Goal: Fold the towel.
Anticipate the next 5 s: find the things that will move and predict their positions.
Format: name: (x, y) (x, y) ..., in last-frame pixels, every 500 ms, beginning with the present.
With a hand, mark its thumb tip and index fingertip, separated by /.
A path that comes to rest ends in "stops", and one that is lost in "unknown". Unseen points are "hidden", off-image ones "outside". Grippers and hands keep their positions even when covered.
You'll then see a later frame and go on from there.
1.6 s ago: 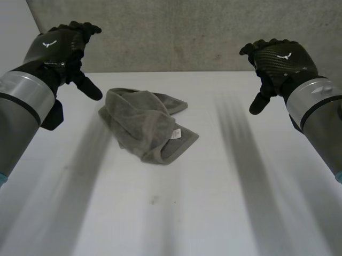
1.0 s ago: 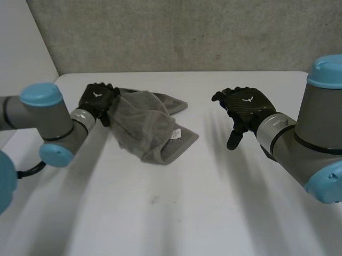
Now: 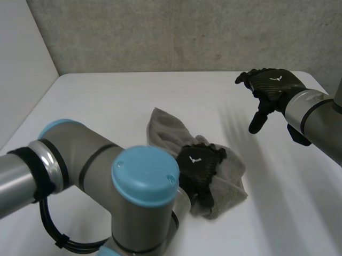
gray towel: (195, 166) (193, 165) (190, 163) (152, 143) (117, 128) (121, 147) (119, 154) (134, 152) (150, 152) (150, 153) (152, 138)
left hand: (209, 205)/(224, 155) (183, 184)/(196, 151) (156, 162)/(169, 147) (131, 148)/(140, 135) (108, 148)/(116, 132) (103, 186)/(113, 168) (99, 185)/(109, 167) (105, 158)/(114, 139) (119, 151)/(126, 134) (118, 155)/(127, 136) (117, 140)/(125, 122)
right hand: (252, 131)/(236, 82) (244, 154)/(232, 121) (237, 177)/(228, 160) (227, 151)/(213, 127) (213, 121)/(192, 85) (175, 142)/(145, 114) (143, 144)/(122, 132) (182, 130)/(170, 119) (211, 153)/(195, 128) (203, 164)/(187, 131) (212, 143)/(203, 130)

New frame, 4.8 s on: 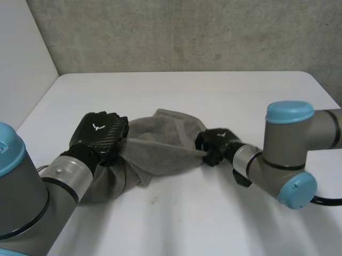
gray towel: (147, 153) (158, 116) (170, 79) (179, 80) (186, 125) (188, 135) (188, 136) (188, 137) (188, 137) (193, 133) (200, 141)
left hand: (118, 155)/(126, 136) (117, 119)/(124, 101) (116, 83)/(123, 66) (125, 106)/(131, 93) (136, 163)/(155, 121) (114, 166)/(129, 135) (112, 163)/(122, 147) (114, 163)/(124, 149) (116, 163)/(126, 150) (114, 136)/(124, 126) (93, 100)/(103, 90)
right hand: (206, 160)/(198, 147) (219, 118)/(210, 105) (233, 77)/(223, 63) (235, 94)/(228, 79) (258, 140)/(249, 129) (265, 154)/(256, 143) (265, 158)/(255, 148) (265, 159)/(255, 149) (265, 159)/(255, 149) (273, 138)/(263, 127) (291, 95)/(276, 83)

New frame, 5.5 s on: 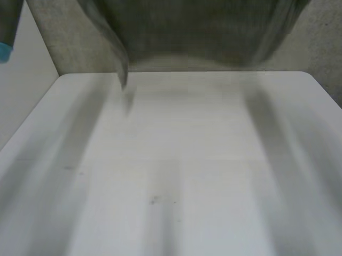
gray towel: (191, 24) (175, 117) (171, 134) (170, 136) (170, 136) (181, 146) (183, 152) (182, 141) (184, 128) (182, 121) (187, 135)
left hand: outside (96, 159)/(106, 143) (95, 172)/(108, 145) (91, 182)/(105, 153) (86, 181)/(95, 164) (63, 182)/(77, 161) (79, 155)/(90, 141) (89, 126)/(97, 113) (93, 117)/(101, 104) (94, 134)/(101, 122) (85, 159)/(93, 147)
right hand: outside (260, 149)/(251, 139) (264, 151)/(255, 141) (266, 153)/(258, 143) (268, 154)/(260, 145) (305, 160)/(292, 148) (296, 140)/(282, 129) (278, 115)/(267, 104) (278, 104)/(267, 92) (276, 121)/(266, 111) (296, 149)/(285, 141)

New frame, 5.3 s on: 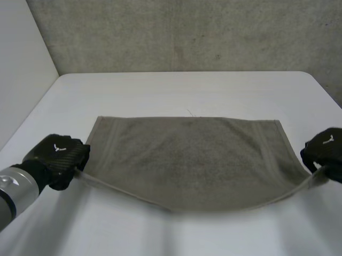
gray towel: (195, 162) (188, 147) (189, 140) (189, 141) (190, 142) (193, 146) (196, 151) (196, 154) (193, 156) (190, 158) (185, 162)
left hand: (70, 180)/(82, 168) (96, 130)/(107, 117) (105, 123)/(121, 95) (100, 150)/(120, 108) (101, 156)/(116, 108) (101, 157)/(116, 109) (100, 158)/(115, 110) (101, 159)/(116, 110) (103, 158)/(119, 109) (105, 157)/(121, 108) (118, 128)/(128, 73)
right hand: (328, 175)/(313, 169) (288, 128)/(276, 112) (286, 121)/(273, 92) (296, 146)/(279, 110) (282, 164)/(270, 144) (233, 167)/(220, 149) (184, 170)/(171, 154) (164, 165)/(151, 150) (187, 148)/(175, 133) (209, 131)/(199, 116) (198, 162)/(167, 118)

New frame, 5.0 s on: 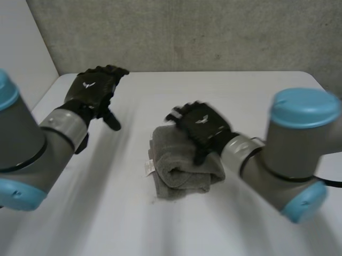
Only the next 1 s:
left hand: (118, 128)/(128, 73) (168, 164)/(173, 117) (156, 158)/(159, 109)
right hand: (198, 162)/(167, 118) (223, 154)/(208, 108) (214, 145)/(194, 101)

